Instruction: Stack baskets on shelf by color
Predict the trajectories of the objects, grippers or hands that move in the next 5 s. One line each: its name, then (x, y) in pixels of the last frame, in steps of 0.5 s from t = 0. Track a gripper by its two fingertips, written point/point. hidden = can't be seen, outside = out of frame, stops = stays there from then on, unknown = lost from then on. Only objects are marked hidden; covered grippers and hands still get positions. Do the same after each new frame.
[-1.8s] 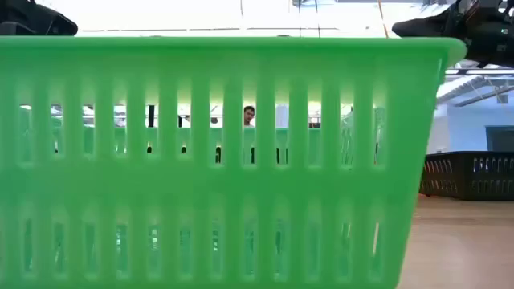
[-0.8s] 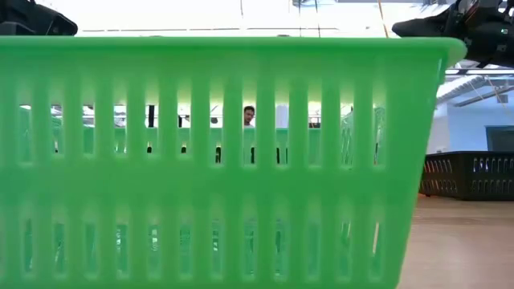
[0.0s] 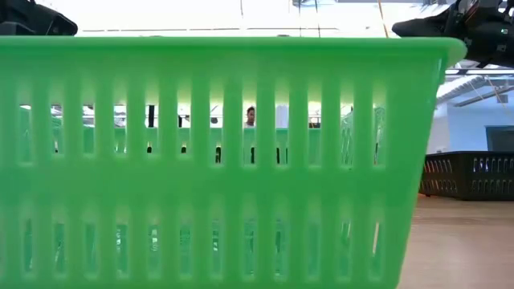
left gripper: (68, 60)/(52, 63) (68, 60)/(52, 63) (68, 60)/(52, 63) (90, 63)/(71, 66) (92, 84)/(66, 86) (96, 96)/(67, 98) (102, 112)/(72, 114) (108, 159)/(77, 162) (104, 173)/(82, 175) (105, 160)/(89, 162) (109, 130)/(97, 132)
right gripper: (393, 27)/(396, 32) (393, 27)/(396, 32) (393, 27)/(396, 32) (393, 27)/(396, 32) (390, 47)/(396, 52) (384, 67)/(391, 72) (378, 82)/(386, 88) (381, 79)/(389, 85) (381, 74)/(389, 80) stops

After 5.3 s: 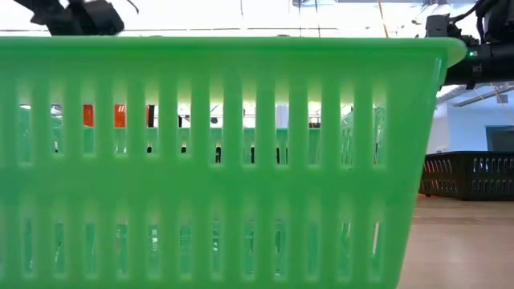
small orange basket: (112, 115) hidden (218, 44) hidden hidden (201, 123) (190, 146) hidden hidden hidden hidden
left gripper: (111, 112)/(101, 114) (161, 78)/(152, 81) (215, 62)/(208, 66) (222, 92)/(214, 95) (209, 103)/(201, 106) (195, 115)/(187, 116) (204, 116)/(180, 116) (202, 129)/(175, 129) (201, 142)/(170, 142) (197, 165)/(168, 165) (197, 171)/(170, 171)

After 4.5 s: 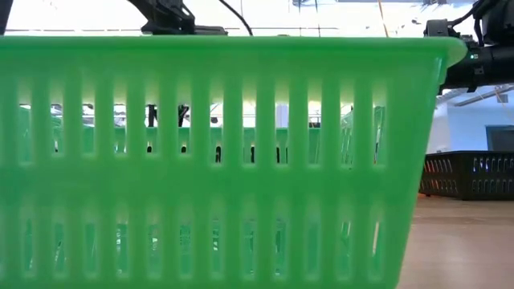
left gripper: (197, 165)/(168, 165) (197, 171)/(170, 171) (197, 177)/(171, 177) (199, 179)/(173, 179) (203, 170)/(177, 170) (220, 130)/(193, 130) (209, 137)/(183, 137) (191, 158)/(166, 158) (178, 175)/(155, 175) (185, 168)/(169, 168) (193, 157)/(185, 157)

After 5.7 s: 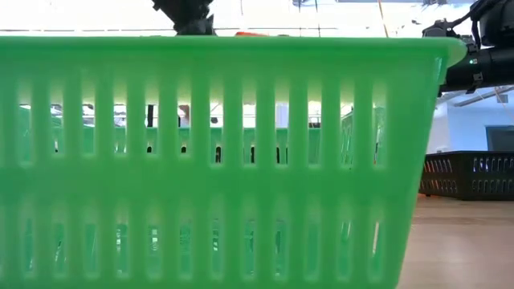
small orange basket: (240, 59) (222, 87) (203, 114) (200, 126) (200, 131) (200, 131) (200, 131) (199, 128) (185, 124) hidden hidden
left gripper: (230, 76)/(222, 79) (215, 90)/(207, 92) (200, 104)/(192, 106) (200, 111)/(192, 113) (206, 111)/(195, 113) (210, 105)/(192, 106) (213, 108)/(192, 109) (213, 114)/(191, 116) (202, 114)/(190, 116) (200, 126)/(190, 128) (200, 141)/(190, 142)

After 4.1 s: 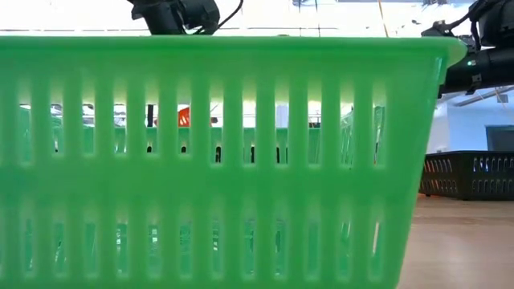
left gripper: (199, 114)/(190, 116) (200, 129)/(190, 131) (200, 144)/(190, 145) (201, 157)/(190, 158) (205, 159)/(191, 159) (208, 159)/(190, 160) (218, 136)/(194, 138) (243, 101)/(216, 103) (271, 98)/(245, 100) (299, 94)/(274, 96) (291, 92)/(265, 95)
right gripper: (383, 89)/(391, 95) (383, 89)/(391, 95) (383, 90)/(391, 95) (383, 90)/(391, 96) (383, 90)/(391, 96) (383, 90)/(391, 96) (385, 90)/(393, 95) (390, 91)/(400, 97) (398, 99)/(410, 104) (406, 107)/(421, 112) (403, 113)/(423, 117)

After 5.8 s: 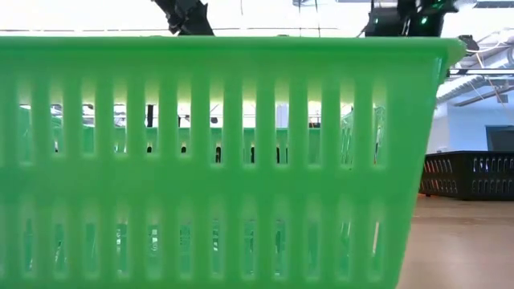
small orange basket: hidden hidden hidden hidden (402, 139) (385, 51) (352, 45) (319, 40) (289, 38) (280, 43) hidden
left gripper: (237, 92)/(213, 96) (227, 105)/(202, 108) (223, 110)/(198, 112) (222, 109)/(198, 111) (230, 94)/(208, 96) (269, 23)/(262, 31) (276, 32)/(265, 39) (283, 42)/(268, 47) (286, 49)/(270, 53) (260, 59)/(250, 61) (221, 76)/(213, 79)
right gripper: (387, 120)/(416, 122) (386, 152)/(413, 154) (389, 170)/(409, 171) (394, 178)/(404, 179) (396, 136)/(404, 137) (394, 55)/(401, 57) (361, 49)/(367, 52) (328, 43)/(333, 47) (302, 35)/(307, 40) (309, 24)/(313, 32) (316, 25)/(320, 35)

